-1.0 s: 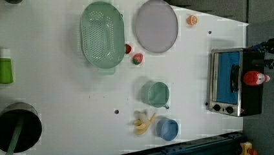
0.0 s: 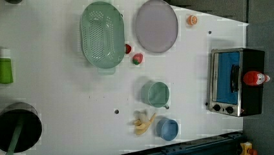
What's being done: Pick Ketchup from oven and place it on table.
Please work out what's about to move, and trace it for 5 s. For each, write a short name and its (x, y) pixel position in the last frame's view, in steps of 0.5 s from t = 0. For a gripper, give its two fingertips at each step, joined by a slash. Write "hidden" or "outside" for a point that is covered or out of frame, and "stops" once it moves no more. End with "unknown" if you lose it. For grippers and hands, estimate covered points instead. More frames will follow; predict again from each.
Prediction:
red ketchup bottle: (255, 78) (255, 78) (255, 78) (255, 78) (257, 75) (263, 76) (261, 68) (252, 53) (224, 55) (200, 67) (186, 79)
black robot gripper: outside outside outside (262, 68)/(262, 87) (256, 67)/(258, 84) (263, 68)/(265, 84) (259, 62)/(261, 75) (245, 50)/(250, 57) (214, 56)/(221, 60) (192, 68)/(198, 71) (179, 79)/(185, 82)

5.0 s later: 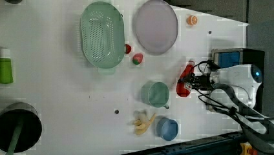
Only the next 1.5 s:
black robot gripper: (178, 80)/(184, 83) (178, 76)/(189, 85) (204, 66)/(215, 80) outside

